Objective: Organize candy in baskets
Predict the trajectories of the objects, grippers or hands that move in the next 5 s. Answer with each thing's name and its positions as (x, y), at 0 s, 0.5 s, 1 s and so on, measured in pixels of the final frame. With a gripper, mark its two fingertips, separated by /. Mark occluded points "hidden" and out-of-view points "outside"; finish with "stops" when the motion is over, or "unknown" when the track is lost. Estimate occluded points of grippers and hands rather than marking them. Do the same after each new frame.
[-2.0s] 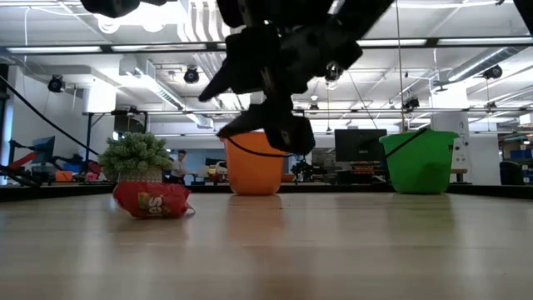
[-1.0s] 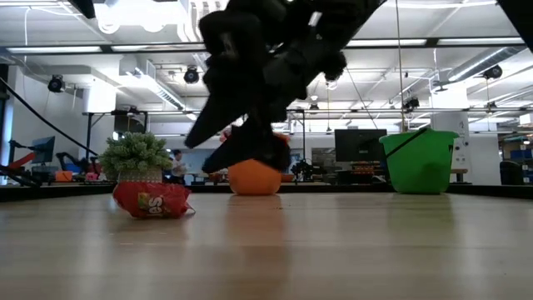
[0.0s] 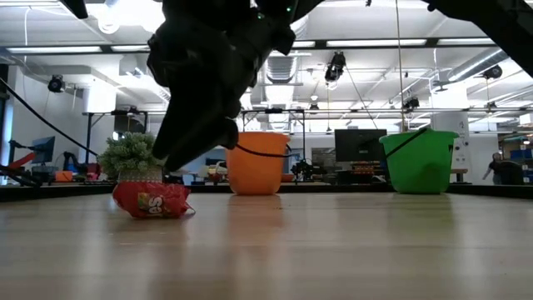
red Skittles candy packet: (153, 200) (152, 200) (152, 199) (153, 197) (162, 187) (183, 168) (203, 146) (231, 128) (268, 115) (302, 103) (331, 108)
robot's right gripper: (160, 140)/(169, 155) (161, 174)/(171, 185) (157, 189)/(169, 200) (170, 214)/(173, 216) (174, 187)/(174, 187) (192, 175)/(192, 175) (209, 131)/(209, 131) (242, 131)/(242, 131) (273, 115)/(273, 115) (308, 102)/(308, 102) (335, 108)/(335, 108)

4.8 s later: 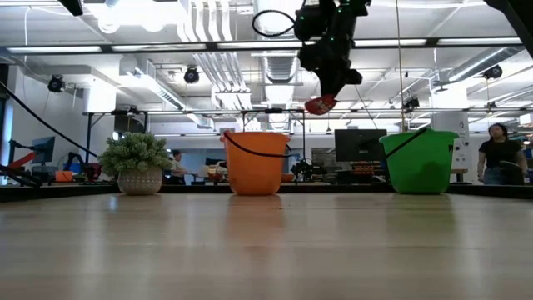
red Skittles candy packet: (321, 105) (347, 108) (370, 101) (395, 116) (406, 123) hidden hidden hidden hidden hidden hidden
robot's left gripper: (79, 14)/(79, 14) (77, 9)/(77, 9) (75, 8)/(75, 8) (75, 8)/(75, 8) (75, 8)/(75, 8) (75, 8)/(75, 8) (92, 5)/(92, 5) (98, 51)/(98, 51) (114, 92)/(114, 92) (106, 111)/(106, 111) (78, 68)/(78, 68)
robot's right gripper: (325, 105)/(325, 105) (352, 110)/(352, 110) (375, 99)/(375, 99) (404, 115)/(404, 115) (414, 121)/(414, 121) (418, 121)/(422, 120) (392, 110)/(395, 110) (386, 86)/(389, 87) (384, 78)/(387, 79) (381, 77)/(385, 78) (378, 73)/(382, 74)

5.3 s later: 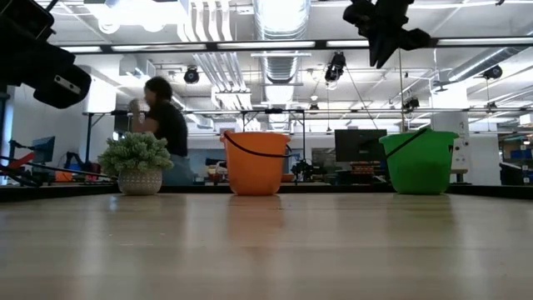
robot's left gripper: (68, 60)/(68, 60) (69, 63)/(69, 63) (69, 68)/(69, 68) (70, 60)/(70, 60) (70, 56)/(70, 56) (80, 62)/(80, 62) (93, 73)/(93, 73) (93, 73)/(93, 73) (93, 80)/(93, 80) (27, 61)/(27, 61) outside
robot's right gripper: (375, 67)/(379, 69) (354, 42)/(358, 45) outside outside outside outside/(409, 7) (424, 55)/(419, 62) (419, 78)/(416, 83) (408, 110)/(407, 114) (407, 104)/(405, 108) (413, 84)/(410, 89)

